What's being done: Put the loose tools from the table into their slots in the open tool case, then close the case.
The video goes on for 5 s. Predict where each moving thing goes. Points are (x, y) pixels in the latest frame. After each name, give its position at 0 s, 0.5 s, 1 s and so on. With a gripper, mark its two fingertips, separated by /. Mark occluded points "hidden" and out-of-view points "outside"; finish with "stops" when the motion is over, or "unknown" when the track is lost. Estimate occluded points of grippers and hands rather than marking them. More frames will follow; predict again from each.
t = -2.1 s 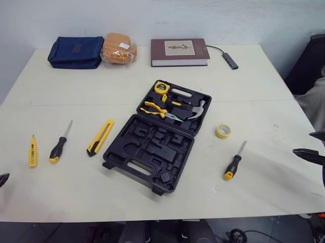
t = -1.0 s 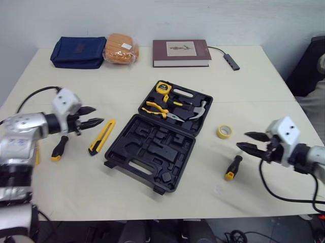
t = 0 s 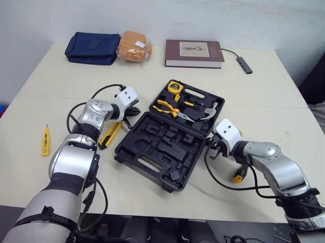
black plastic tool case: (171, 135) (172, 136) (174, 141) (172, 150) (174, 152) (176, 154) (173, 158) stops
black and yellow screwdriver: (244, 166) (244, 165) (243, 165) (237, 161) stops
yellow voltage tester pen: (46, 141) (44, 142) (43, 143) (36, 148) (38, 147) (38, 146) (36, 148) stops
yellow utility knife: (112, 132) (112, 132) (110, 133) (104, 136) (105, 135) (106, 135) (103, 136) stops
left gripper: (139, 110)/(141, 112) (145, 113)/(146, 116) (147, 120)/(146, 123) (138, 137)/(137, 140) (139, 139)/(138, 143) (140, 141)/(138, 145) (131, 148)/(130, 151) (110, 151)/(112, 153) (87, 152)/(96, 154) (64, 154)/(81, 155) (50, 153)/(70, 155)
right gripper: (206, 139)/(206, 142) (209, 136)/(208, 139) (211, 138)/(211, 141) (206, 145)/(206, 148) (206, 142)/(206, 145) (206, 140)/(207, 143) (207, 144)/(207, 147) (219, 138)/(218, 142) (213, 127)/(209, 141) (207, 116)/(201, 139) (200, 108)/(193, 139)

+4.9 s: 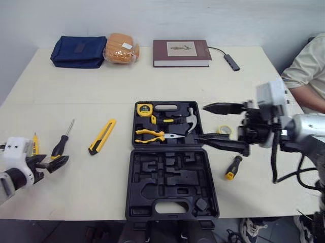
black and yellow screwdriver: (62, 142) (71, 140) (81, 138) (138, 145) (156, 154) (166, 153) (168, 153) (167, 155) (166, 153) stops
black and yellow screwdriver: (236, 162) (237, 163) (238, 163) (236, 162) (241, 164) stops
yellow voltage tester pen: (35, 149) hidden hidden hidden (40, 144) (42, 143) (42, 143) stops
yellow utility knife: (102, 137) (103, 136) (104, 136) hidden (108, 135) hidden hidden hidden hidden (111, 133) (111, 134)
left gripper: (46, 155)/(69, 156) (63, 147)/(77, 151) (79, 140)/(86, 145) (135, 144)/(136, 152) (146, 153)/(144, 159) (156, 151)/(154, 157) (158, 150)/(156, 157) (159, 152)/(157, 159) (162, 149)/(161, 154) (164, 147)/(164, 151) (165, 148)/(165, 151)
right gripper: (202, 108)/(193, 138) (194, 111)/(190, 142) (185, 114)/(186, 145) (198, 133)/(195, 163) (206, 144)/(201, 172) (208, 147)/(203, 175) (208, 147)/(203, 174) (209, 146)/(203, 174) (209, 145)/(202, 171) (209, 144)/(202, 170) (211, 146)/(204, 171)

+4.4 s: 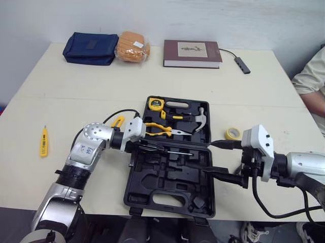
black plastic tool case: (174, 157) (173, 157) (172, 157) (171, 158) (170, 158) (170, 158) (168, 158) (166, 158) stops
black and yellow screwdriver: (165, 151) (164, 152) (163, 152) (161, 154) (160, 153) (160, 154) (158, 154) (157, 154) stops
black and yellow screwdriver: (244, 165) (243, 165) (242, 165) (241, 165) (239, 165) (239, 166) (237, 165) (236, 164) (238, 162) (242, 161) (237, 142)
yellow voltage tester pen: (44, 142) (44, 143) (45, 144) (44, 147) (43, 147) (41, 148) hidden hidden (38, 150) (38, 150) (34, 152)
yellow utility knife: (111, 133) (111, 134) (111, 134) (110, 137) (108, 137) (108, 137) (105, 138) (104, 138) (104, 138) (105, 138) (101, 139)
left gripper: (164, 147)/(164, 150) (165, 148)/(164, 151) (166, 149)/(165, 152) (165, 150)/(164, 154) (94, 145)/(104, 156) (15, 166)/(30, 174) (63, 139)/(76, 154) (140, 132)/(139, 159) (178, 135)/(169, 168) (185, 134)/(175, 167) (172, 137)/(164, 166)
right gripper: (209, 143)/(202, 170) (211, 145)/(204, 171) (213, 147)/(205, 173) (217, 147)/(209, 171) (269, 152)/(255, 171) (308, 153)/(289, 167) (290, 152)/(267, 162) (255, 164)/(235, 168) (242, 167)/(230, 171) (247, 166)/(239, 170) (244, 148)/(236, 152)

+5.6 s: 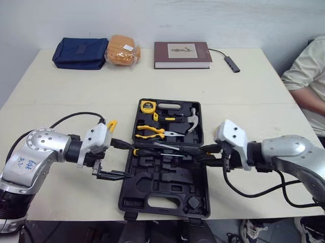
black and yellow screwdriver: (186, 151) (177, 160) (178, 163) (176, 164) (176, 164) (177, 164) stops
left gripper: (135, 148)/(134, 176) (138, 146)/(136, 175) (141, 148)/(139, 177) (144, 148)/(142, 177) (147, 148)/(145, 177) (148, 146)/(147, 175) (122, 152)/(126, 175) (56, 167)/(75, 177) (21, 172)/(47, 173) (23, 163)/(50, 161) (28, 155)/(54, 152)
right gripper: (199, 148)/(196, 158) (189, 157)/(187, 167) (189, 157)/(187, 170) (185, 150)/(182, 173) (171, 160)/(171, 163) (172, 161)/(171, 164) (194, 154)/(190, 160) (248, 136)/(237, 148) (271, 124)/(257, 140) (232, 121)/(224, 143) (182, 121)/(182, 152)

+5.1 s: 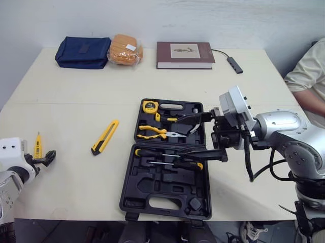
black plastic tool case: (168, 158) (168, 158) (166, 158) (166, 158) (168, 158) (171, 158) (174, 157) (174, 155) (174, 153) stops
black and yellow screwdriver: (159, 154) (158, 154) (157, 154) (157, 154) (159, 154) (162, 153) (164, 152) (165, 150) (164, 148) stops
yellow voltage tester pen: (38, 149) (38, 148) (40, 147) (48, 146) (91, 155) (135, 164) (159, 169) (159, 166) (157, 162) stops
yellow utility knife: (105, 137) (104, 137) (103, 138) (102, 138) (105, 137) (108, 135) (111, 134) (112, 134) (111, 134) (110, 135) (109, 136)
left gripper: (28, 154)/(55, 151) (31, 152)/(53, 150) (36, 150)/(49, 150) (45, 150)/(51, 151) (87, 155)/(90, 159) (129, 161)/(129, 168) (152, 164)/(150, 172) (158, 157)/(154, 168) (163, 153)/(158, 163) (160, 160)/(159, 163) (156, 162)/(155, 165)
right gripper: (175, 121)/(176, 153) (174, 121)/(176, 152) (176, 121)/(178, 152) (178, 123)/(180, 154) (187, 135)/(187, 166) (196, 148)/(194, 178) (200, 153)/(197, 183) (200, 153)/(197, 182) (199, 152)/(195, 182) stops

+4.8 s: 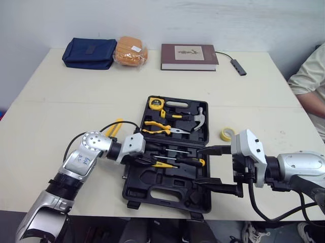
yellow utility knife: (109, 135) (108, 136) (108, 136) (107, 137) (106, 137) (107, 136) (106, 136) (136, 146) (161, 177) (168, 184) (167, 181)
left gripper: (157, 160)/(156, 164) (154, 165)/(153, 168) (79, 159)/(92, 163) (46, 151)/(67, 157) (76, 139)/(94, 147) (94, 135)/(110, 144) (100, 136)/(110, 142) (131, 142)/(132, 155) (152, 173)/(151, 183) (157, 180)/(156, 189) (155, 172)/(152, 191)
right gripper: (197, 151)/(193, 181) (202, 148)/(198, 178) (268, 144)/(254, 163) (288, 137)/(270, 153) (239, 124)/(228, 148) (199, 122)/(194, 152) (190, 123)/(186, 155) (199, 136)/(195, 167) (211, 155)/(209, 185) (216, 160)/(213, 189) (216, 159)/(213, 188)

